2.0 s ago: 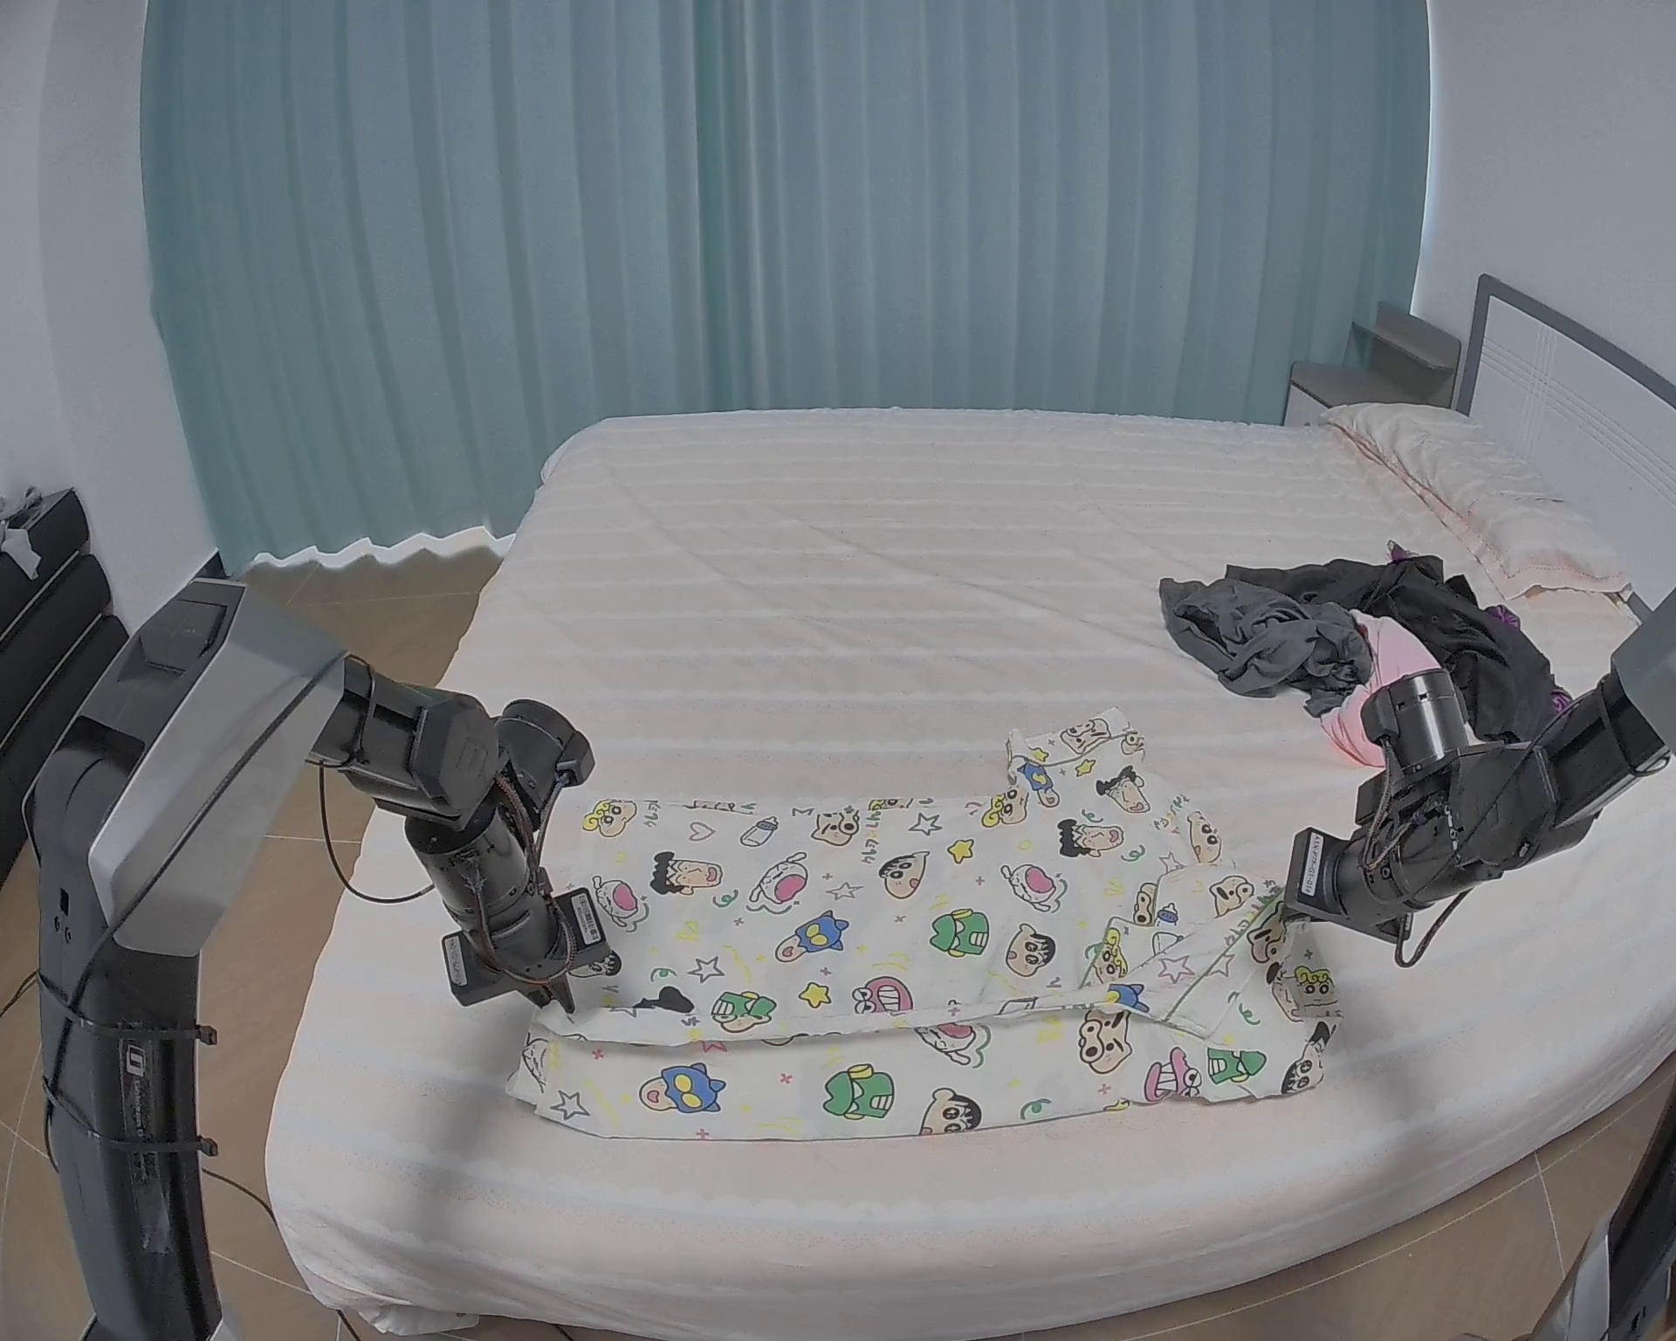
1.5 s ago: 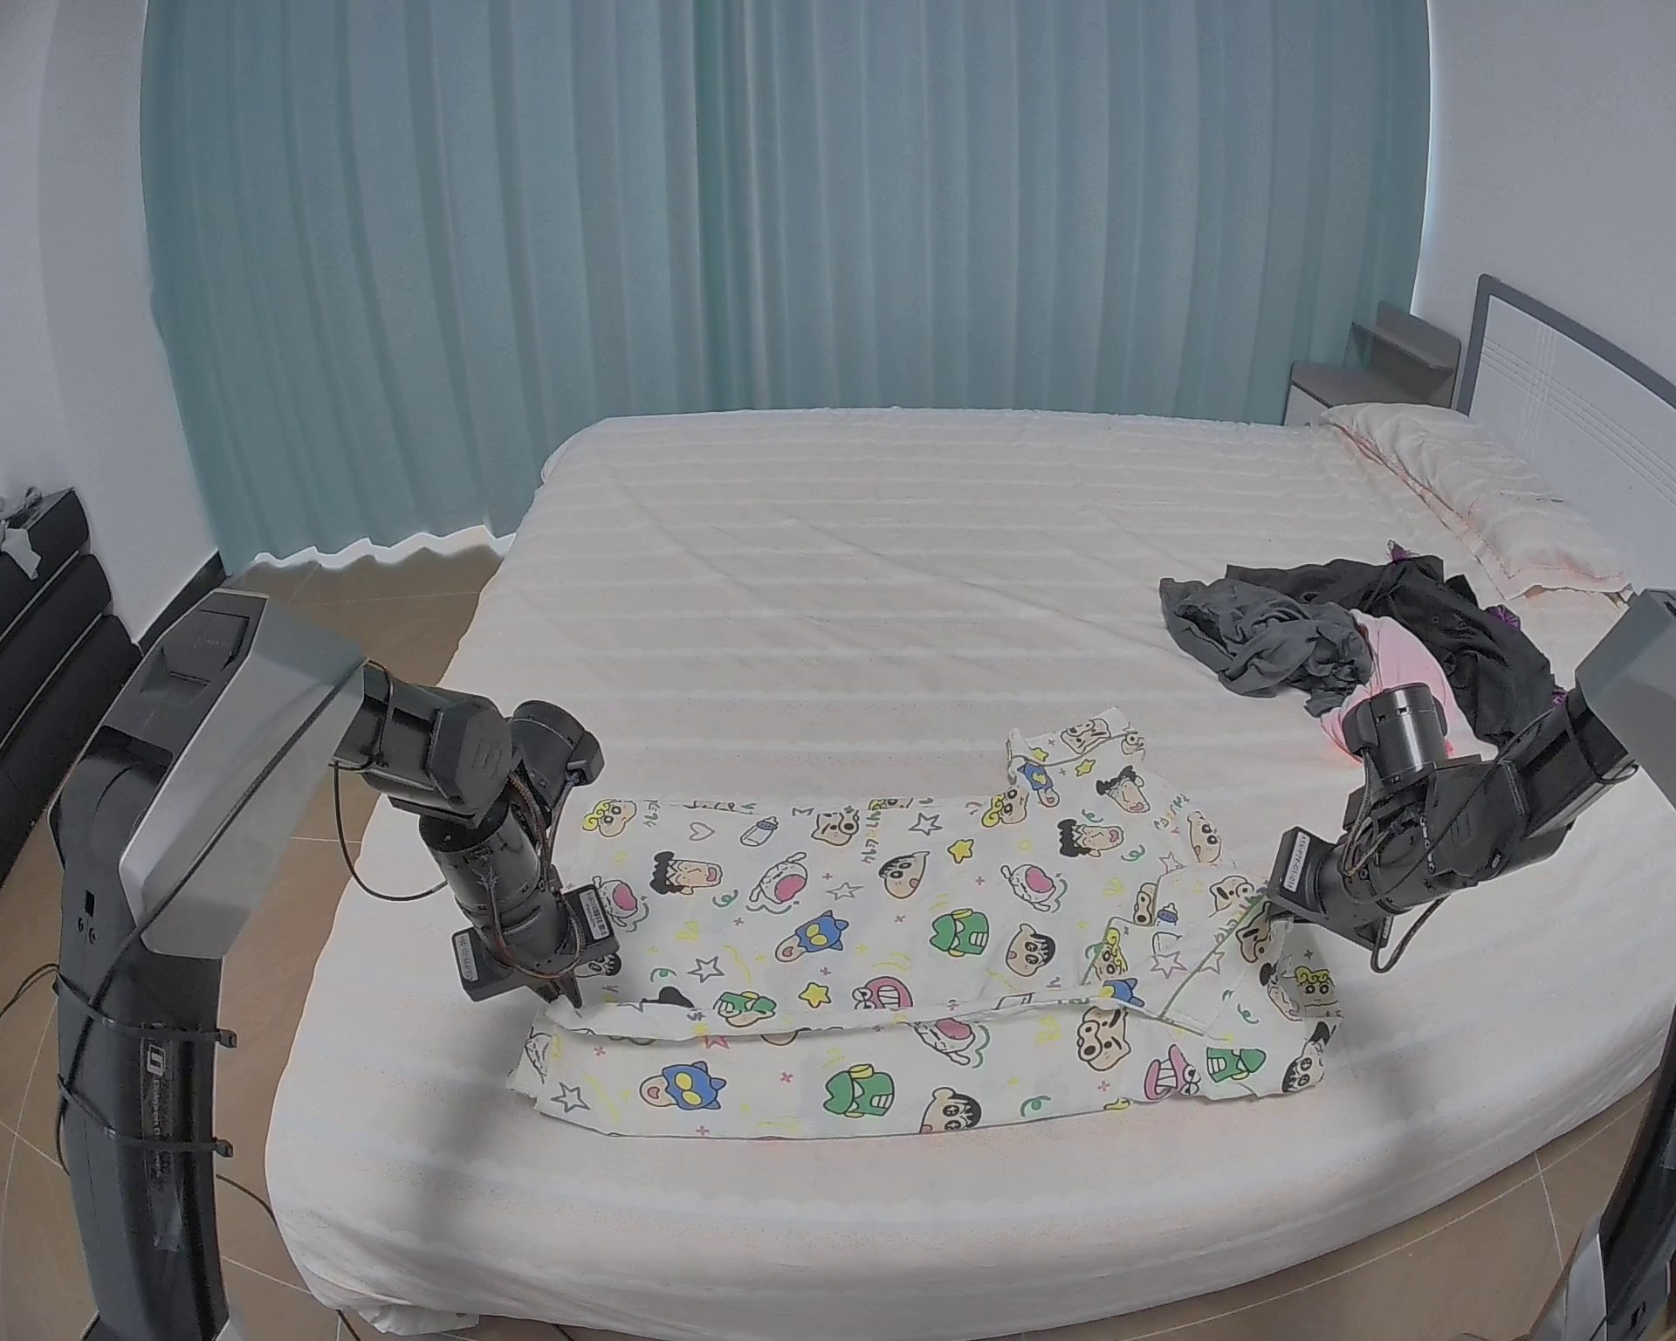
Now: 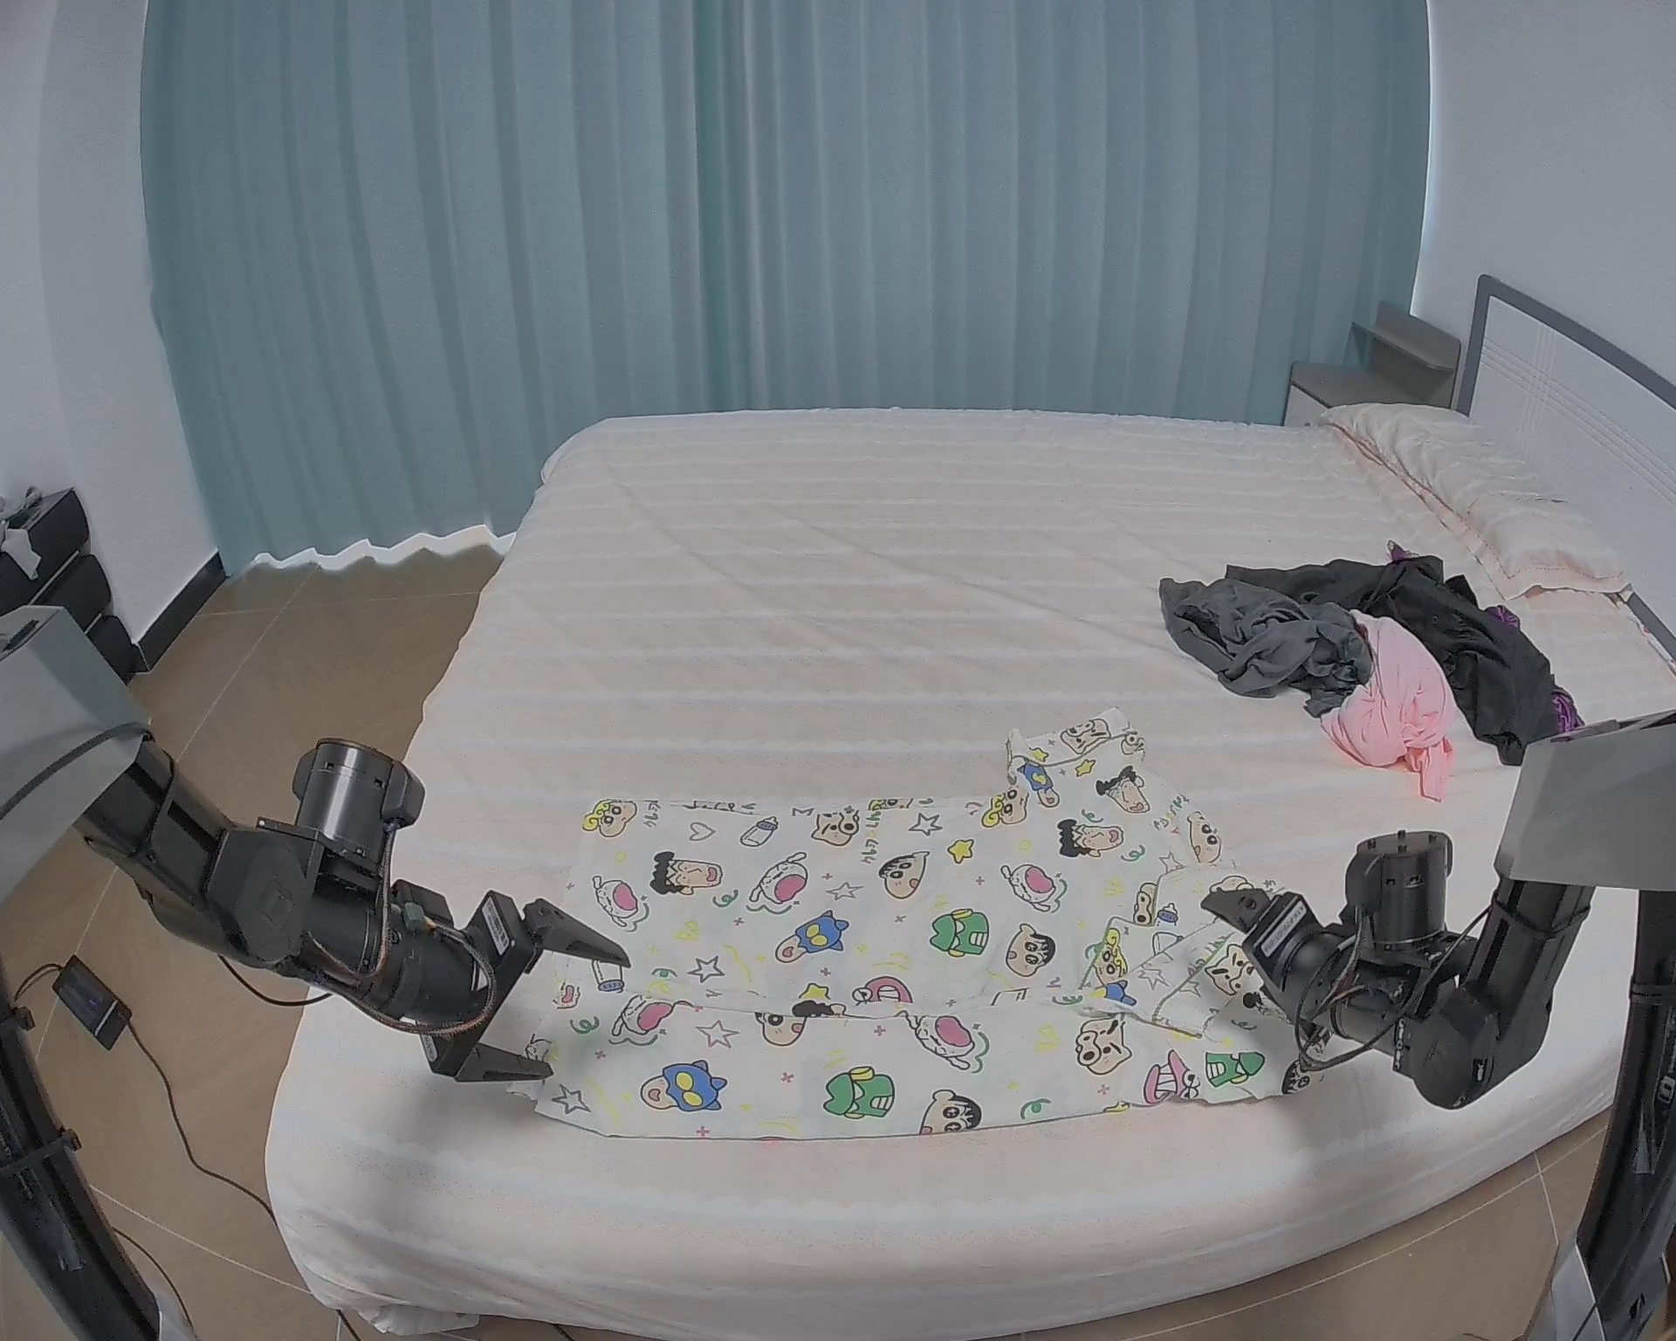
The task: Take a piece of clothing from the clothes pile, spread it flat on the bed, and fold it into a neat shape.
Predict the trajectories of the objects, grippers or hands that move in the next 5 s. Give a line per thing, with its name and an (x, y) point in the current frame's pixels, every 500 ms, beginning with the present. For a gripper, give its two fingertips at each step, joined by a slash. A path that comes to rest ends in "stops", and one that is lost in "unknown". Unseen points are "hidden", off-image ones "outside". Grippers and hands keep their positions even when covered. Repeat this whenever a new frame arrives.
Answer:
robot's right gripper: (1211, 914)/(1267, 993) (1203, 925)/(1256, 1003) (1201, 937)/(1238, 989) (1223, 971)/(1225, 974) (1237, 940)/(1239, 943) (1252, 911)/(1254, 914) (1243, 940)/(1246, 943) (1248, 964)/(1251, 967) (1252, 982)/(1256, 985) (1210, 964)/(1300, 1018) (1149, 962)/(1231, 1023)

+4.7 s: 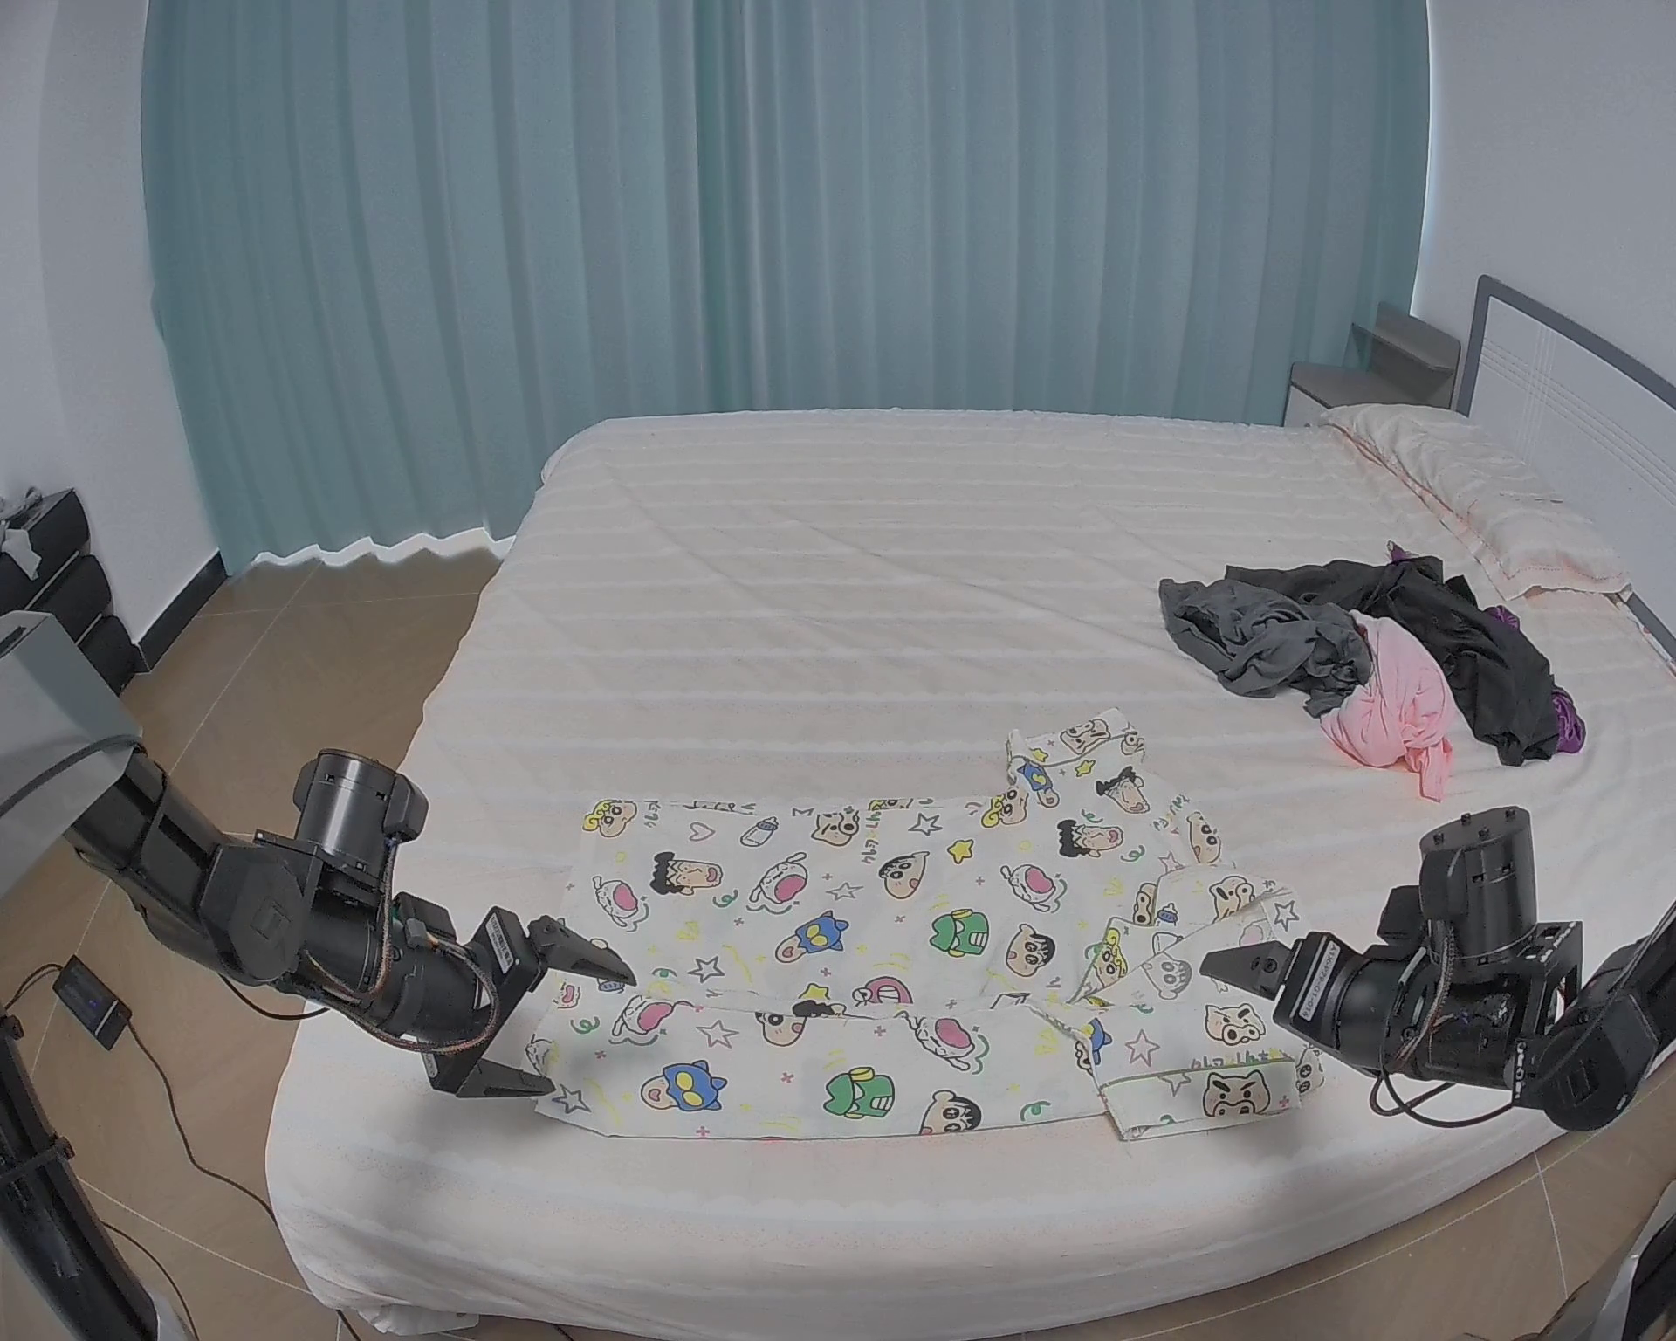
white cartoon-print shirt: (938, 959) (938, 959) (938, 959) (938, 959) (938, 959) (938, 959) (937, 972) (935, 1007) (935, 1014) (960, 1012) (990, 1022)
robot's right gripper: (1209, 964)/(1298, 1019) (1089, 950)/(1172, 1013) (973, 1005)/(1073, 1051) (955, 995)/(1057, 1037) (947, 953)/(1046, 999) (989, 951)/(1089, 1005) (1129, 953)/(1211, 1008) (1148, 970)/(1230, 1024) (1145, 977)/(1227, 1030) stops

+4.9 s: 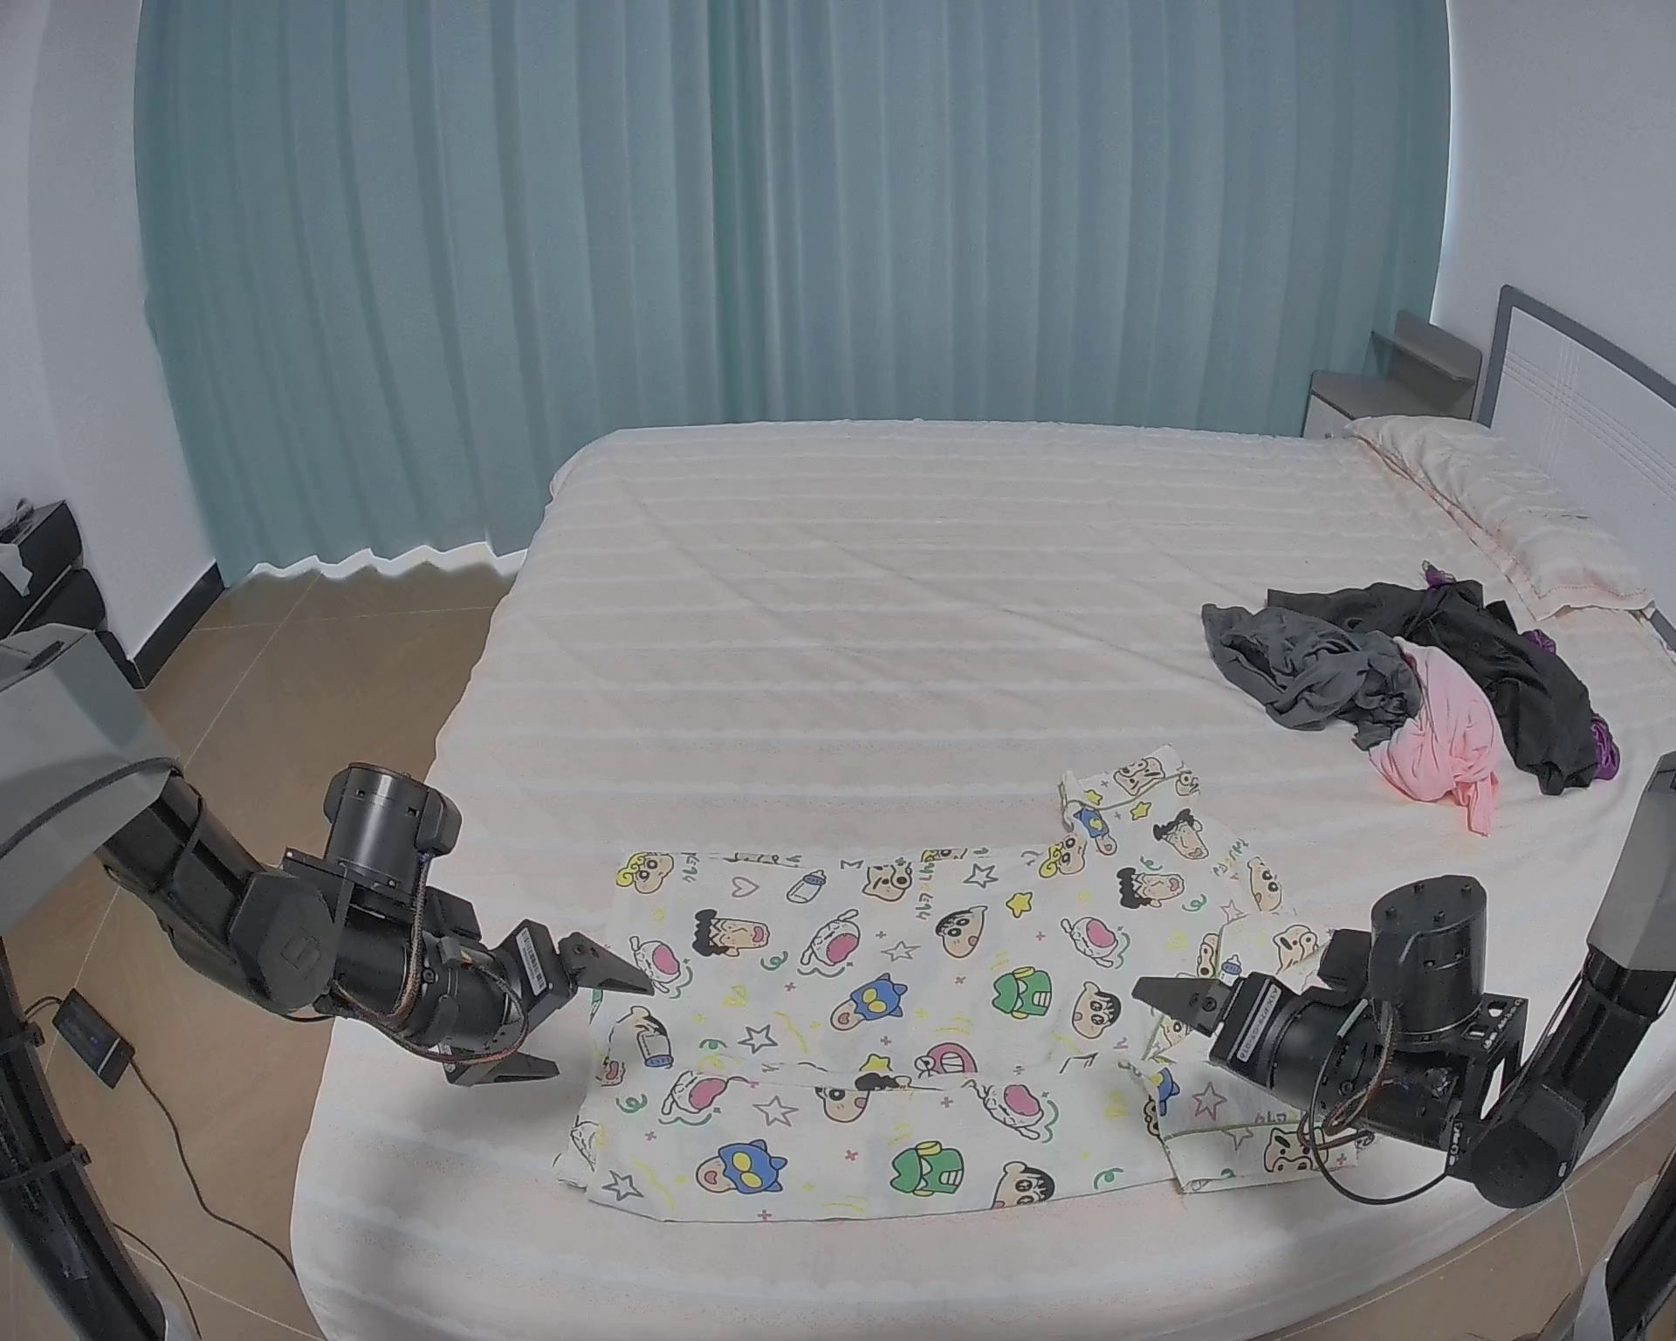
robot's left gripper: (556, 1068)/(649, 998) (568, 1042)/(660, 1035) (592, 1090)/(685, 1099) (591, 1098)/(689, 1111) (595, 1101)/(693, 1116) (634, 1105)/(649, 1107) (622, 1122)/(627, 1122) (609, 1160)/(614, 1160) (603, 1162)/(609, 1163) (553, 1136)/(671, 1137) (572, 1117)/(688, 1120)
robot's right gripper: (1141, 987)/(1225, 1039) (1139, 999)/(1223, 1049) (1123, 1020)/(1209, 1067) (1115, 1031)/(1202, 1076) (1114, 1030)/(1201, 1075) (1115, 1028)/(1201, 1074) (1116, 1026)/(1202, 1072) (1116, 1028)/(1203, 1074) (1116, 1029)/(1203, 1074) (1120, 1026)/(1206, 1073) (1129, 1021)/(1214, 1069)

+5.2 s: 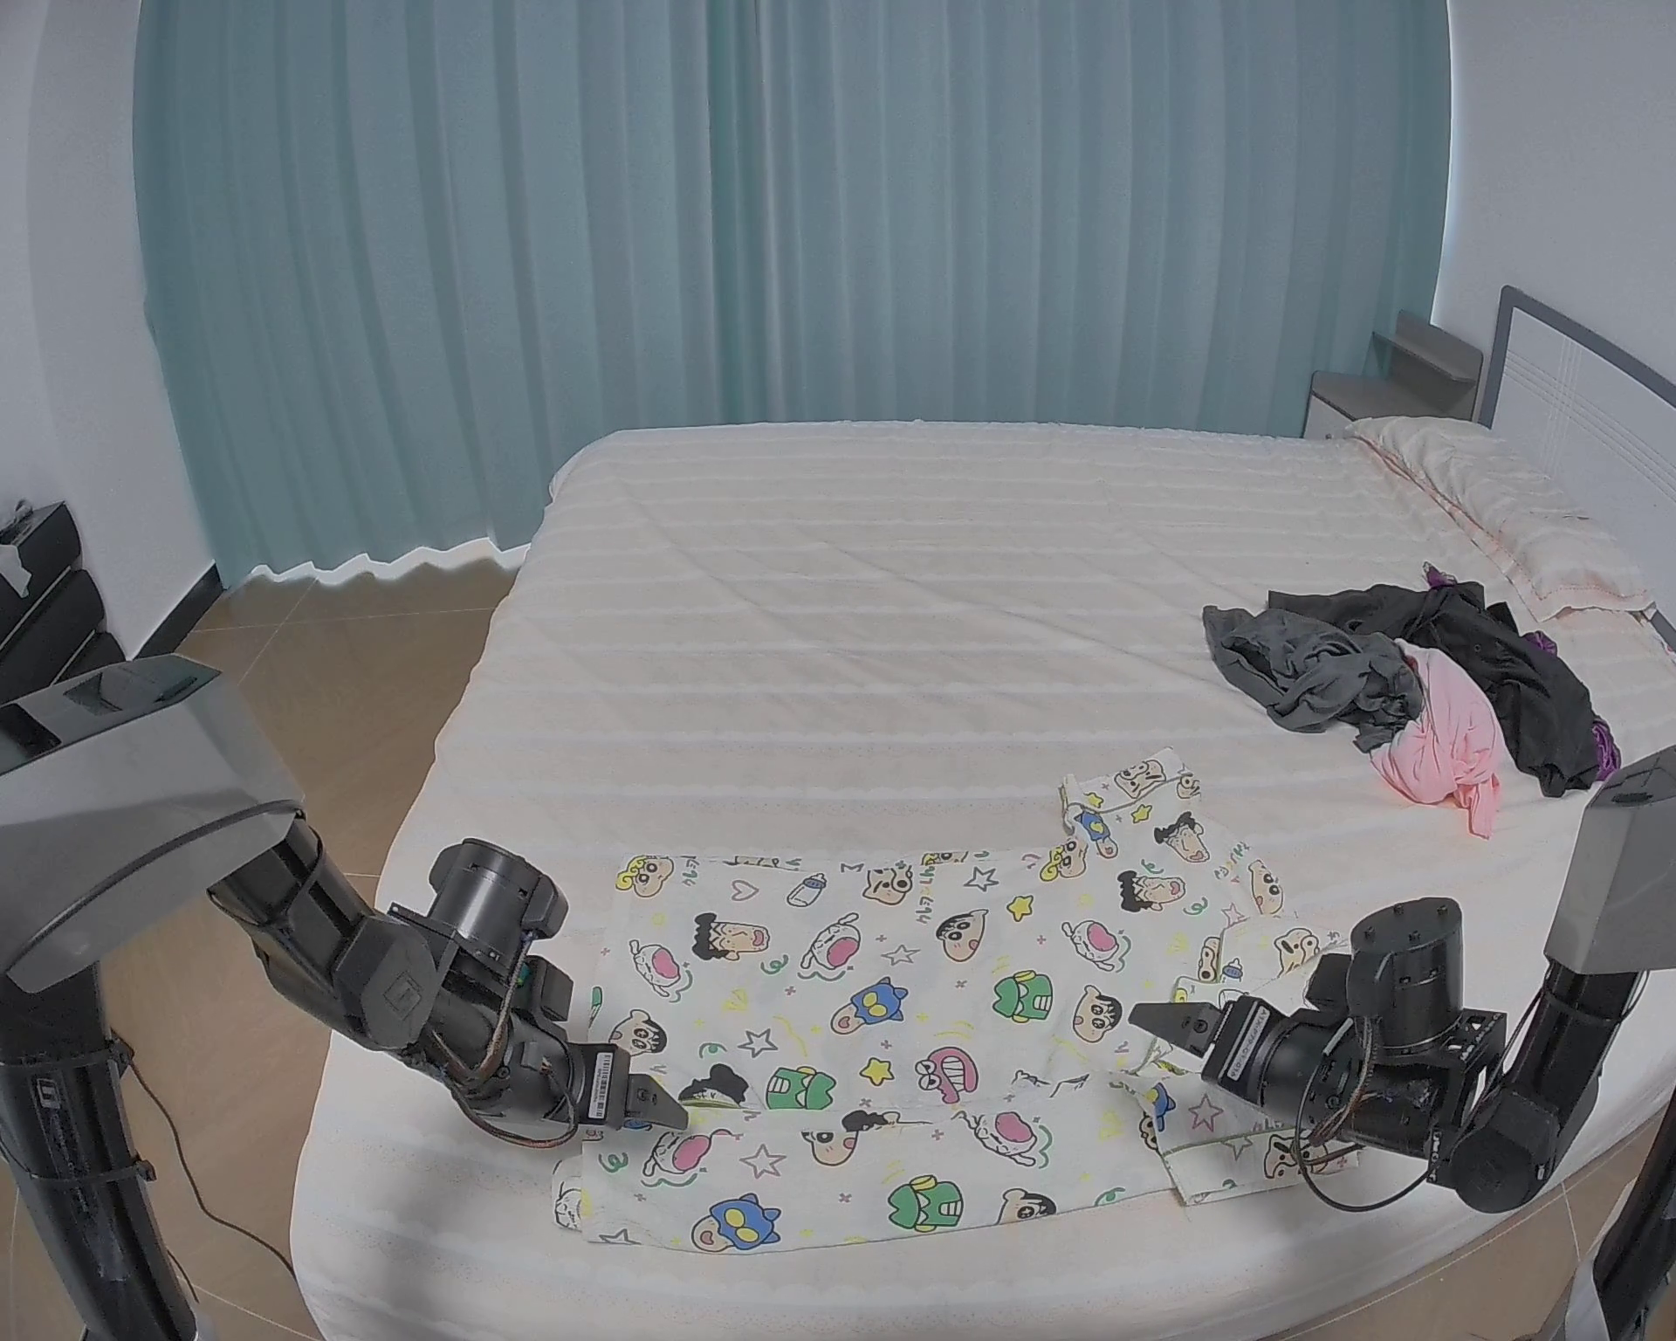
robot's left gripper: (576, 1121)/(674, 1127) (625, 1119)/(631, 1119) (627, 1103)/(633, 1103) (622, 1110)/(627, 1110) (622, 1107)/(627, 1107) (628, 1080)/(633, 1079) (616, 1063)/(621, 1062) (606, 1052)/(611, 1050) (602, 1049)/(607, 1047) (544, 1072)/(652, 1038) (531, 1043)/(628, 996)
robot's right gripper: (1142, 1009)/(1224, 1060) (1224, 1011)/(1298, 1044) (1292, 1054)/(1346, 1072) (1304, 1037)/(1351, 1053) (1289, 1079)/(1301, 1083) (1309, 1064)/(1312, 1065) (1314, 1056)/(1316, 1056) (1307, 1046)/(1310, 1047) (1303, 1044)/(1305, 1044) (1280, 1041)/(1328, 1058) (1311, 1013)/(1358, 1039)

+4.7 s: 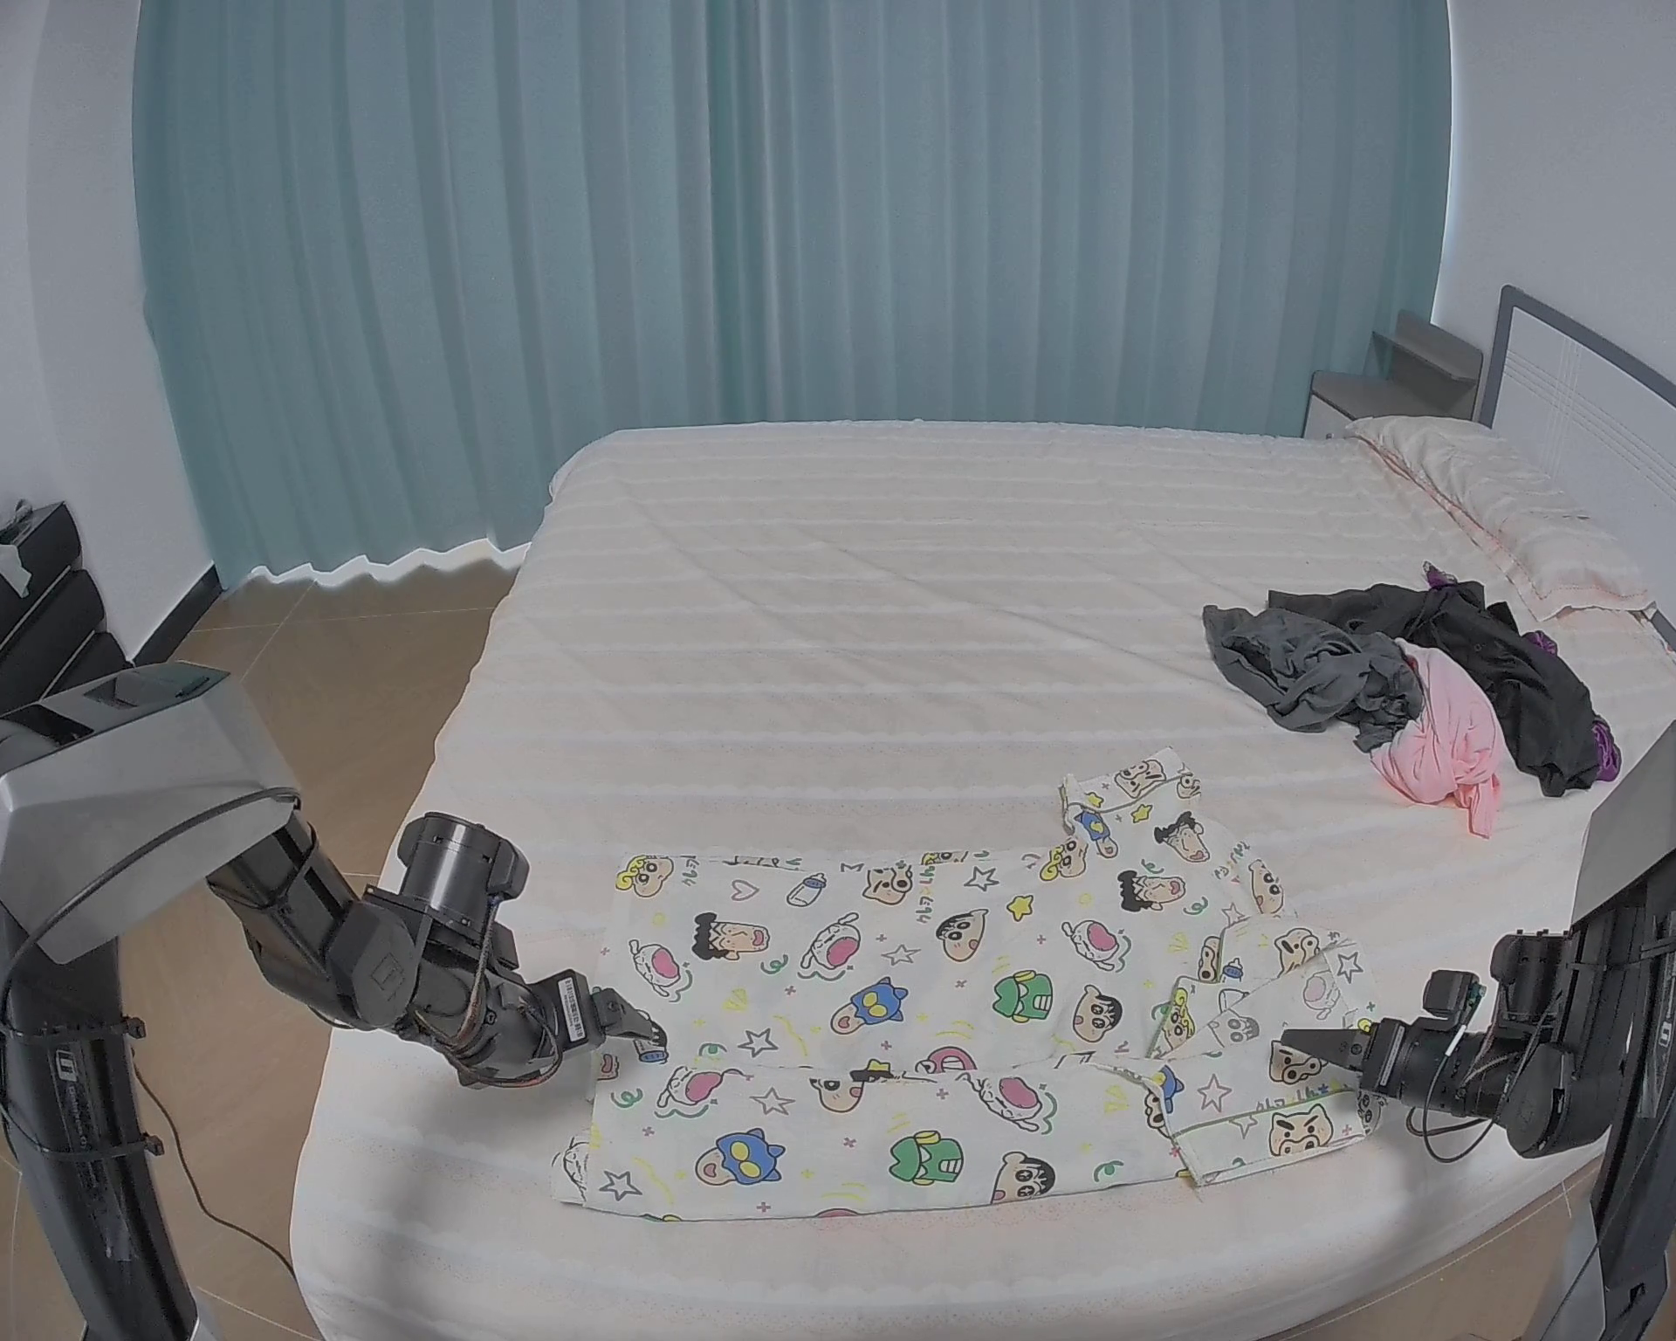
white cartoon-print shirt: (985, 1019) (985, 1021) (993, 1074) (969, 1078) (946, 1081) (927, 1084) stops
robot's left gripper: (542, 1076)/(647, 1038) (526, 1040)/(622, 991) (527, 1038)/(623, 990) (530, 1042)/(626, 994) (537, 1049)/(634, 1003) (553, 967)/(645, 921) (548, 927)/(634, 909) (566, 933)/(648, 918) (606, 936)/(610, 935) stops
robot's right gripper: (1290, 1036)/(1340, 1055) (1324, 986)/(1367, 1021) (1333, 960)/(1373, 1001) (1333, 957)/(1374, 997) (1331, 958)/(1371, 998) (1321, 963)/(1362, 1001) (1307, 977)/(1351, 1013) (1289, 987)/(1336, 1020) (1266, 894)/(1319, 937) (1186, 806)/(1252, 855) (1102, 831)/(1178, 873)

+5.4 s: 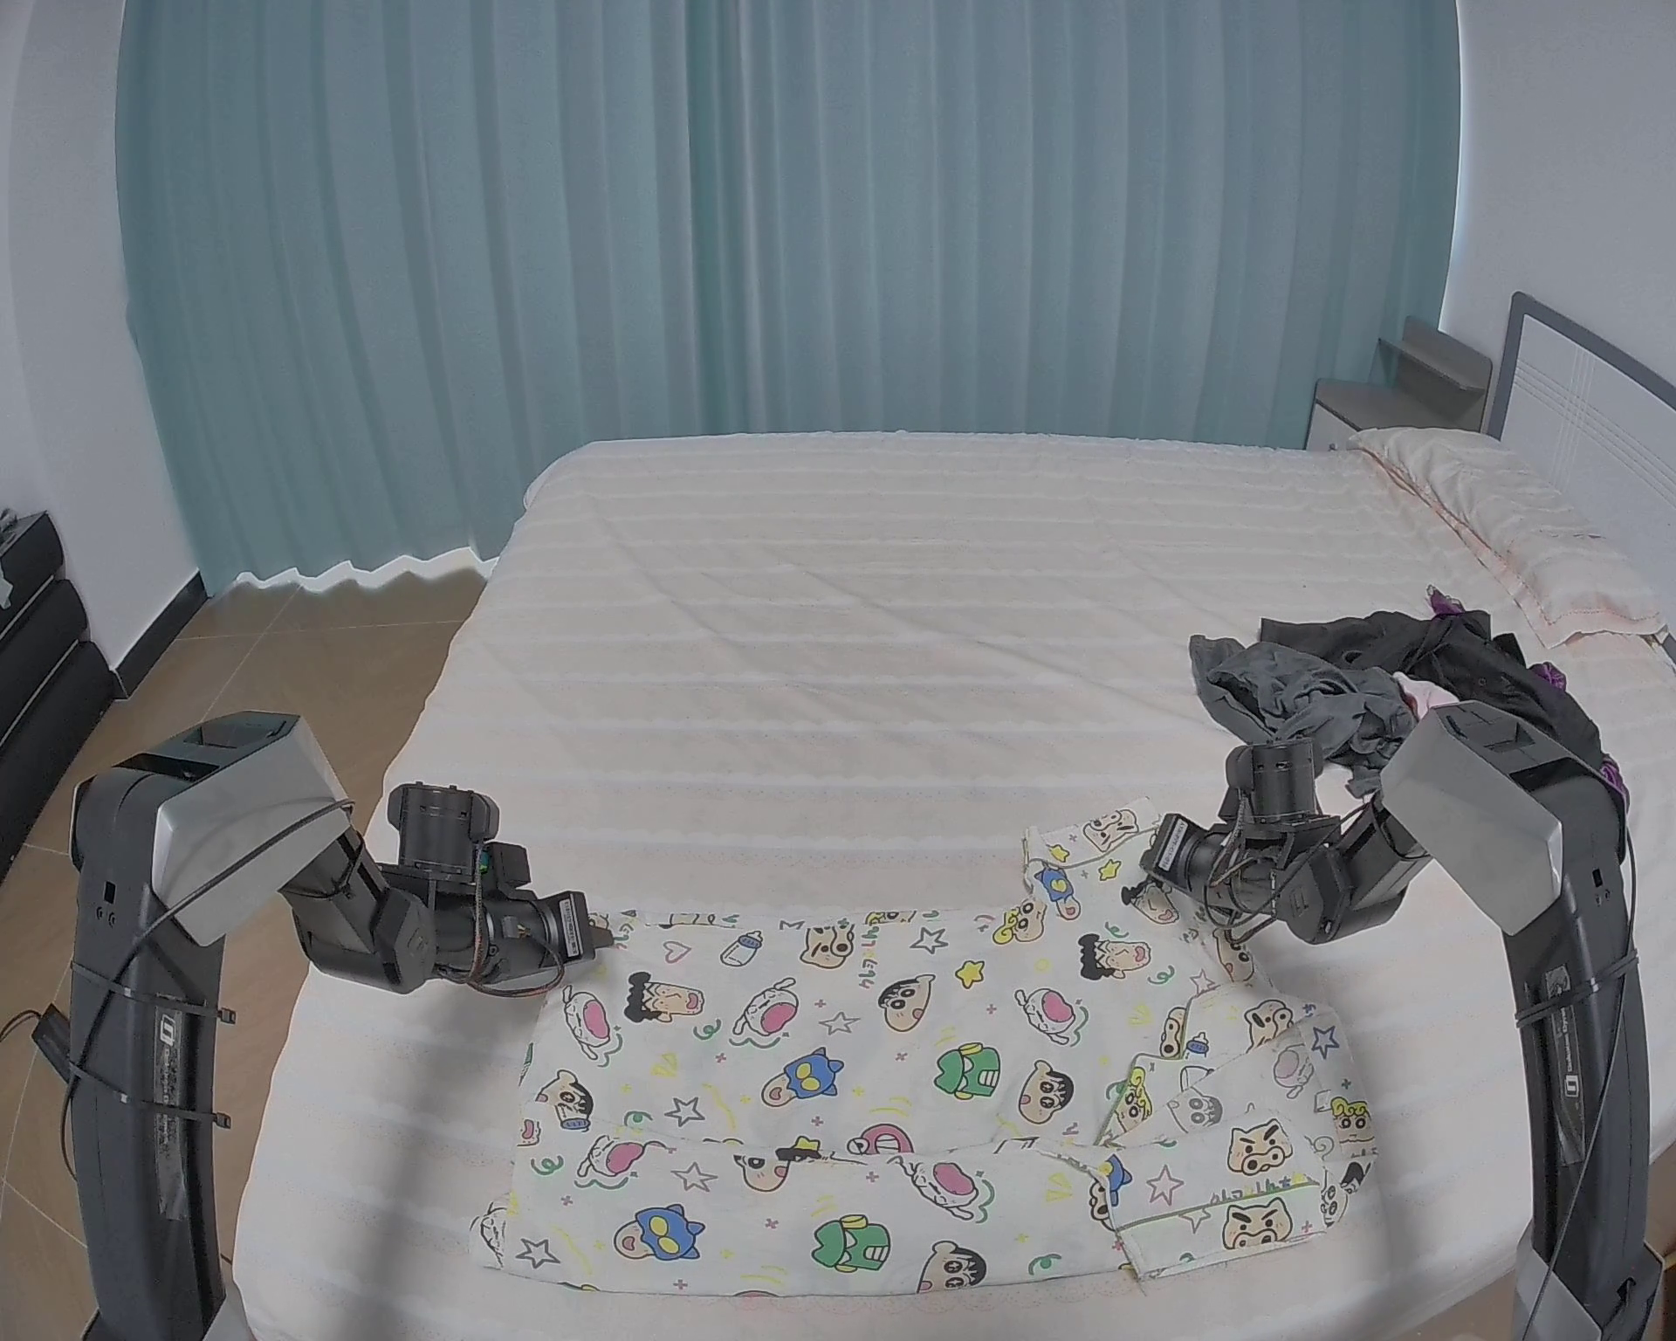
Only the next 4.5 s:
white cartoon-print shirt: (927, 1084) (927, 1084) (927, 1083) (927, 1082) (926, 1088) (925, 1098) (924, 1113) (924, 1130) (924, 1146) (924, 1150)
robot's left gripper: (603, 941)/(607, 940) (601, 939)/(605, 938) (593, 921)/(596, 920) (585, 903)/(589, 902) (573, 900)/(576, 899) (563, 923)/(567, 922) (547, 1012)/(551, 1012) (543, 1095)/(547, 1096) (544, 1138)/(551, 1140) (486, 1137)/(582, 1156)
robot's right gripper: (1152, 858)/(1157, 861) (1167, 859)/(1170, 861) (1184, 834)/(1187, 836) (1186, 833)/(1188, 835) (1206, 852)/(1208, 853) (1227, 891)/(1229, 892) (1238, 1002)/(1240, 1003) (1255, 1071)/(1258, 1072) (1248, 1094)/(1251, 1094) (1236, 1089)/(1295, 1098)

